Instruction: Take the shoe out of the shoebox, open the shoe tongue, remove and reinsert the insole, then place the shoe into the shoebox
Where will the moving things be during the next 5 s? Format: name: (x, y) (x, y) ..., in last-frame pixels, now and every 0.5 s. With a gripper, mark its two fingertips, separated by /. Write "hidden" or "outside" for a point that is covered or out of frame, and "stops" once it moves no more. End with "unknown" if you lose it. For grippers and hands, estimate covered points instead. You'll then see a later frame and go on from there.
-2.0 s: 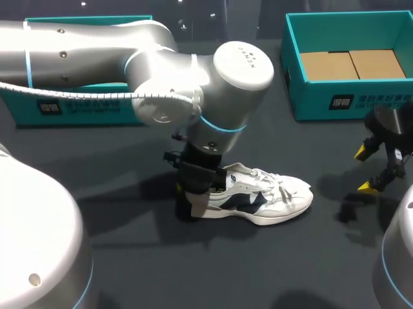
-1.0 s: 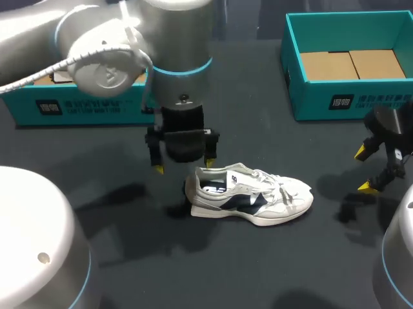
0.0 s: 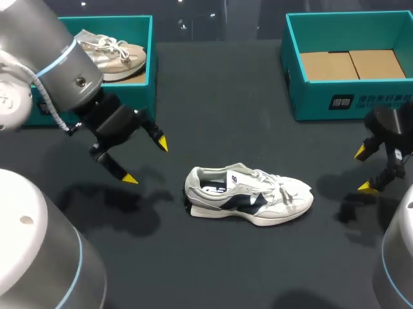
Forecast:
robot's left gripper: (163, 153)/(137, 181) (157, 158)/(141, 191) (147, 166)/(138, 199) (144, 171)/(137, 202) (159, 171)/(153, 201) (179, 174)/(175, 203) (190, 177)/(185, 206) (197, 179)/(194, 207) (205, 181)/(203, 210) (211, 182)/(210, 211) (213, 182)/(213, 208)

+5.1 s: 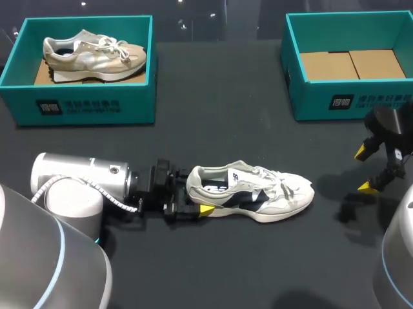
robot's right gripper: (361, 193)/(358, 164) (361, 193)/(358, 164) (357, 190)/(357, 162) (309, 183)/(329, 164) (287, 184)/(320, 175) (258, 186)/(298, 184) (227, 181)/(267, 183) (218, 180)/(257, 179) (222, 179)/(258, 175) (223, 185)/(258, 178) (232, 188)/(259, 180)

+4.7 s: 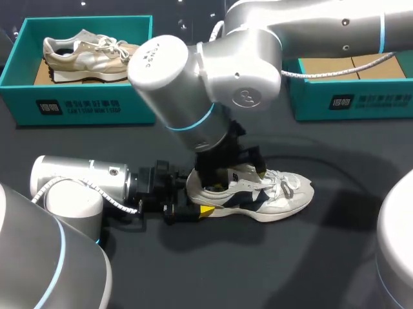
robot's right gripper: (225, 187)/(259, 179) (238, 186)/(256, 180) (252, 177)/(253, 177) (264, 175)/(265, 175) (286, 173)/(287, 172) (295, 179)/(302, 179) (278, 172)/(313, 168) (263, 157)/(291, 144) (246, 155)/(247, 154) (235, 169)/(235, 169) (236, 170)/(236, 170)

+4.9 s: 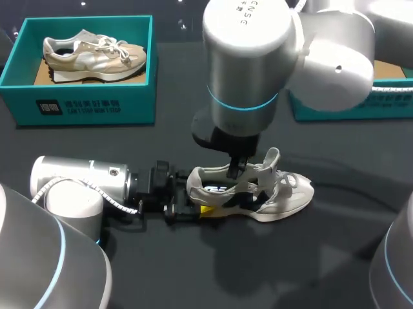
black insole with white logo: (250, 195) (250, 195) (250, 195) (250, 195) (250, 195) (250, 195) (250, 195) (250, 194) (250, 190) (250, 187) (247, 183)
robot's right gripper: (239, 170)/(239, 170) (230, 176)/(230, 176) (220, 181)/(220, 181) (222, 187)/(222, 187) (236, 187)/(236, 182) (239, 197)/(241, 187) (243, 203)/(244, 193) (244, 198)/(244, 197) (248, 186)/(248, 186) (251, 177)/(251, 177) (253, 177)/(253, 176)

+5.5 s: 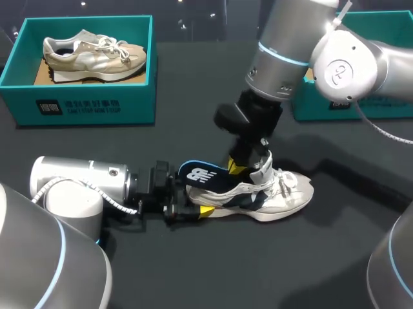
black insole with white logo: (234, 184) (230, 180) (230, 180) (230, 180) (228, 179) (223, 176) (216, 167) (220, 151) (232, 143) (252, 137) (272, 131)
robot's right gripper: (232, 176)/(232, 176) (231, 172)/(227, 163) (221, 175)/(220, 162) (217, 177)/(218, 171) (215, 181)/(216, 175) (206, 176)/(206, 175) (198, 167)/(198, 166) (208, 148)/(207, 148) (221, 111)/(221, 110) (238, 110)/(238, 109) (263, 118)/(263, 117)

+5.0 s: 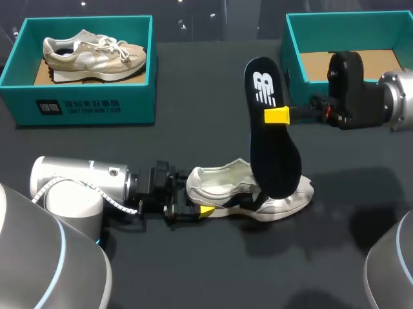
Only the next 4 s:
black insole with white logo: (272, 131) (274, 149) (276, 154) stops
robot's left gripper: (212, 183)/(214, 210) (212, 183)/(214, 210) (212, 183)/(214, 211) (199, 187)/(201, 215) (193, 183)/(194, 210) (180, 180)/(187, 205) (186, 178)/(196, 201) (189, 173)/(197, 201) (192, 164)/(196, 192)
robot's right gripper: (263, 118)/(263, 117) (266, 137)/(265, 137) stops

